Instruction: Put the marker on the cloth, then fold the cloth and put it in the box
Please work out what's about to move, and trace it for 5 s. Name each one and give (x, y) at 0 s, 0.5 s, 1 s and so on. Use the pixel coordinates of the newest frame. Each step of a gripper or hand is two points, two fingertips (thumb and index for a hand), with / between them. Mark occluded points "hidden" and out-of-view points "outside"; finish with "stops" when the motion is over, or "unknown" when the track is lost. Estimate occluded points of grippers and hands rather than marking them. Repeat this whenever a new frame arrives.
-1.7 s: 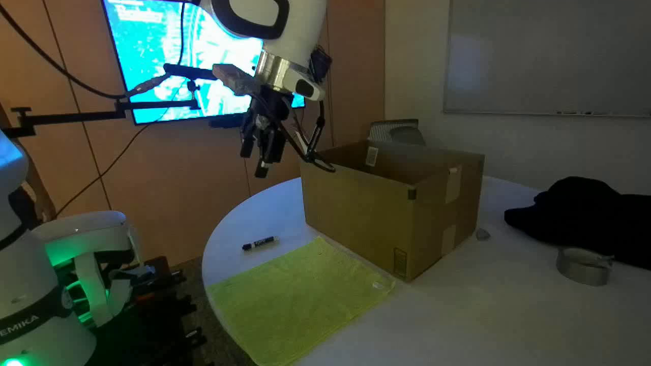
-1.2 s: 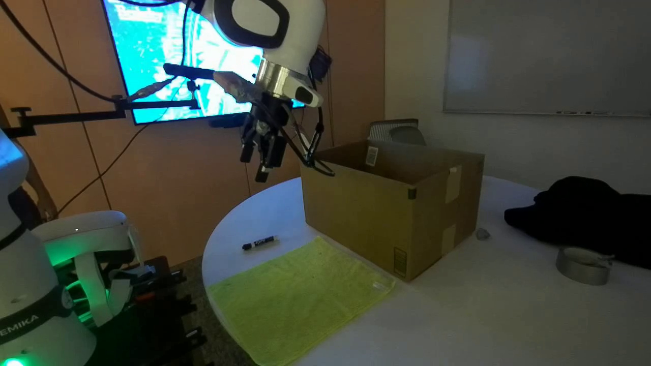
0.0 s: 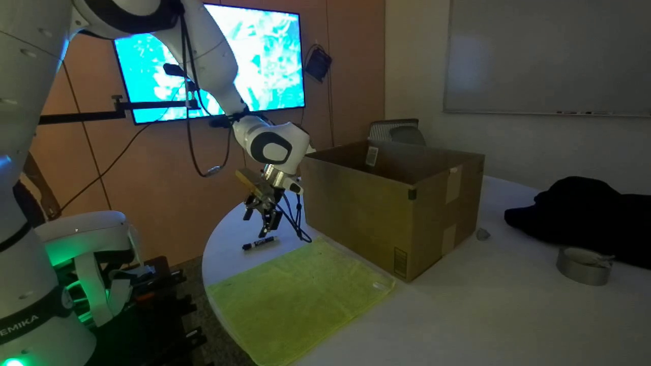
black and white marker: (260, 243) (260, 243) (260, 243) (260, 243) (260, 243) (261, 243) (274, 249) (285, 260) (284, 271) (285, 278) (286, 282)
gripper: (262, 237)/(247, 222) (272, 248)/(258, 234) (273, 250)/(259, 237) (271, 250)/(258, 240) (264, 247)/(258, 243) (261, 249)/(257, 246) (280, 250)/(276, 246) (292, 268)/(288, 264) (288, 279)/(285, 274) (289, 289)/(284, 280) (296, 282)/(286, 265)

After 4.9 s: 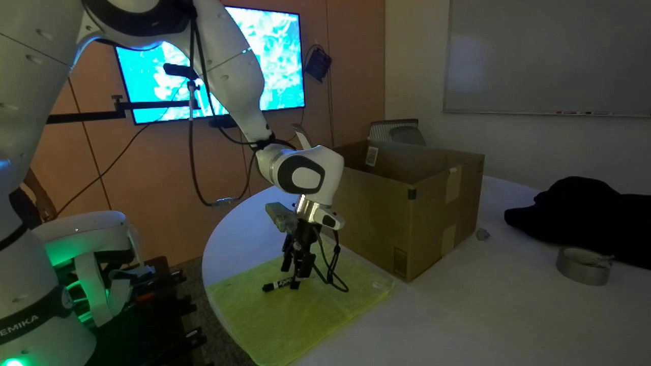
gripper: (294, 288)/(285, 273) (299, 259)/(288, 243) (303, 254)/(292, 239) (305, 260)/(294, 245) (301, 258)/(295, 249) (297, 256)/(296, 256) (301, 251)/(301, 250) (312, 246)/(311, 245) (313, 263)/(310, 257) (319, 277)/(312, 258) (317, 299)/(311, 272)

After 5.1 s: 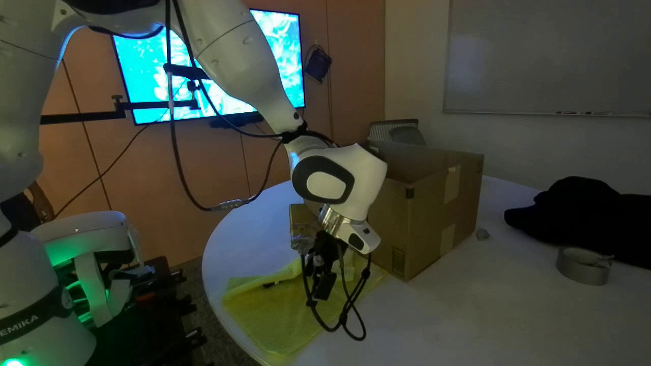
yellow cloth: (298, 300) (298, 300) (298, 300) (298, 298) (299, 296) (300, 292) (303, 281) (304, 271) stops
gripper: (311, 306)/(306, 278) (284, 322)/(284, 292) (267, 329)/(271, 298) (270, 337)/(272, 305) (272, 337)/(272, 311) (272, 322)/(272, 315) (279, 285)/(278, 283) (288, 255)/(286, 253) (295, 261)/(292, 257) (301, 250)/(287, 238) (302, 249)/(284, 235)

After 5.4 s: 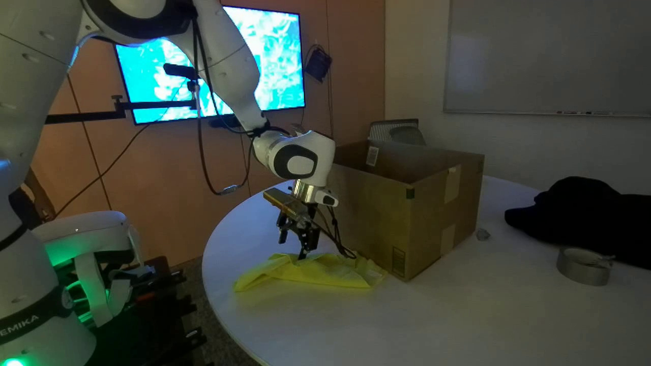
yellow cloth: (307, 271) (306, 274) (306, 270) (306, 271) (306, 271) (306, 271) (306, 272) (306, 274) (307, 274) (308, 266) (309, 236)
human hand: (54, 213)/(50, 221) (54, 213)/(50, 221) (54, 213)/(50, 221) (54, 213)/(50, 221) (54, 213)/(50, 221) (54, 213)/(50, 221) (54, 213)/(50, 221) (54, 213)/(50, 221) (57, 213)/(54, 220) (63, 211)/(59, 219) (72, 210)/(69, 217)
gripper: (302, 259)/(283, 245) (301, 267)/(282, 252) (291, 254)/(271, 241) (288, 244)/(268, 231) (291, 248)/(273, 235) (285, 265)/(270, 249) (290, 277)/(279, 260) (290, 289)/(281, 271) (290, 285)/(286, 278) (291, 274)/(290, 271) (302, 243)/(300, 241)

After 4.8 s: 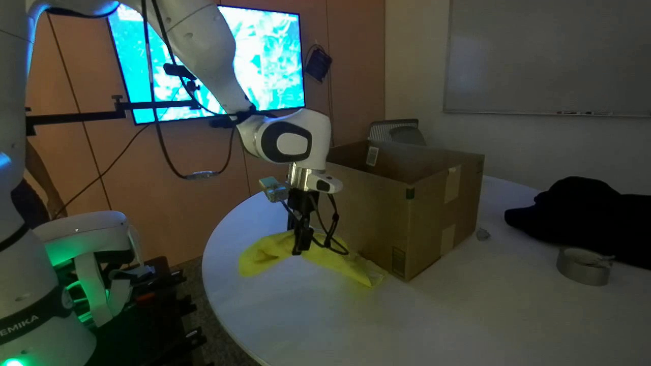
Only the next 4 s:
yellow cloth: (307, 255) (313, 207) (340, 180) (368, 154) (389, 142) hidden hidden hidden hidden
human hand: (66, 211)/(62, 219) (81, 209)/(78, 216) (81, 209)/(83, 215) (80, 211)/(87, 214) (80, 211)/(91, 213) (81, 211)/(92, 213) (84, 209)/(82, 215) stops
gripper: (297, 258)/(295, 256) (311, 207)/(309, 205) (335, 141)/(334, 140) (372, 123)/(370, 122) (389, 132)/(385, 130) (391, 134)/(375, 132) (367, 126)/(348, 124) (314, 137)/(298, 131) (270, 168)/(259, 156)

